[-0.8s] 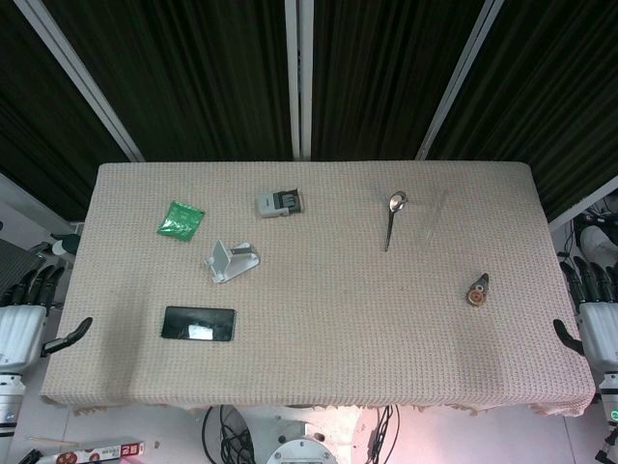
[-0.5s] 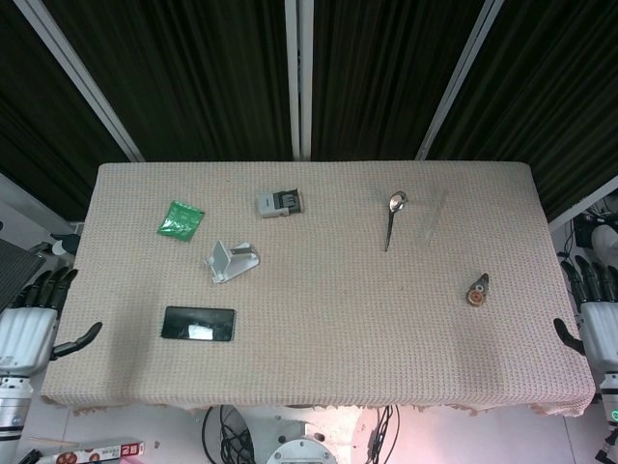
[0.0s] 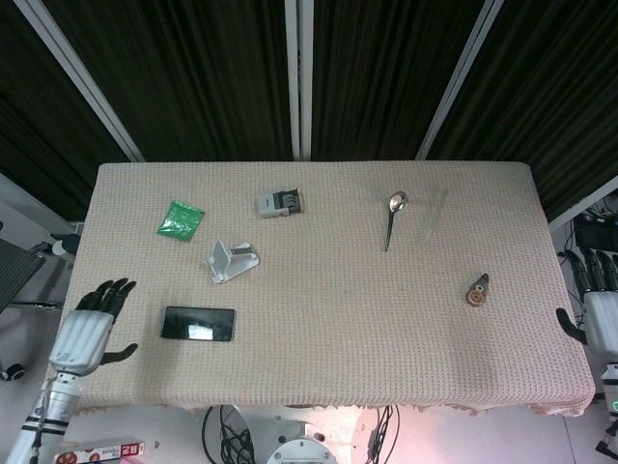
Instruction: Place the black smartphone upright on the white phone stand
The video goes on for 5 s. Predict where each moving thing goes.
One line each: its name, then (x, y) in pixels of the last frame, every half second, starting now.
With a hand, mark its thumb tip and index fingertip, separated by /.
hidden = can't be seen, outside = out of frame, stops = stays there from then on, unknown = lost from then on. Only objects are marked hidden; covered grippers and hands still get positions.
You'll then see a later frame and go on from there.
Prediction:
black smartphone: (198, 324) (198, 324) (198, 324) (198, 324) (198, 324) (197, 321) (193, 310) (182, 287) (187, 262) (204, 251) (219, 248)
left robot hand: (136, 345)/(135, 282) (201, 352)/(215, 295) (212, 346)/(226, 298) (215, 344)/(228, 302) (213, 343)/(224, 304) (212, 340)/(222, 303) (210, 328)/(214, 290) (198, 302)/(191, 264) (201, 273)/(187, 240) (218, 260)/(202, 229) (231, 256)/(216, 226)
right robot hand: (559, 309)/(566, 250) (562, 311)/(570, 251) (566, 313)/(575, 253) (569, 314)/(578, 254) (569, 314)/(578, 254) (570, 314)/(579, 254) (572, 315)/(581, 255) (572, 315)/(581, 255) (572, 313)/(582, 255) (576, 313)/(586, 254) (581, 313)/(590, 254)

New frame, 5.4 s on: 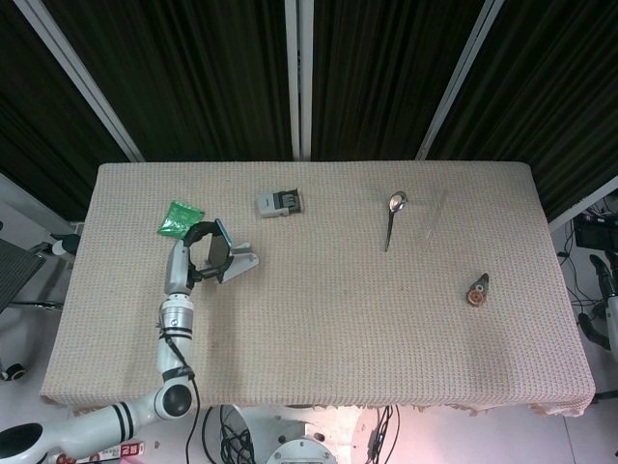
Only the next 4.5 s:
left robot hand: (232, 257)/(219, 227) (228, 257)/(214, 228) (228, 257)/(214, 228) (228, 256)/(214, 227) (230, 258)/(218, 228) (233, 260)/(220, 230) (233, 259)/(214, 235) (221, 268)/(196, 233) (202, 283)/(175, 224) (83, 334)/(49, 276)
right robot hand: (581, 314)/(592, 255) (582, 315)/(592, 256) (581, 315)/(591, 256) (581, 315)/(591, 256) (581, 316)/(591, 257) (582, 317)/(592, 258) (584, 317)/(593, 258) (583, 315)/(593, 255) (581, 311)/(591, 252) (570, 322)/(578, 264)

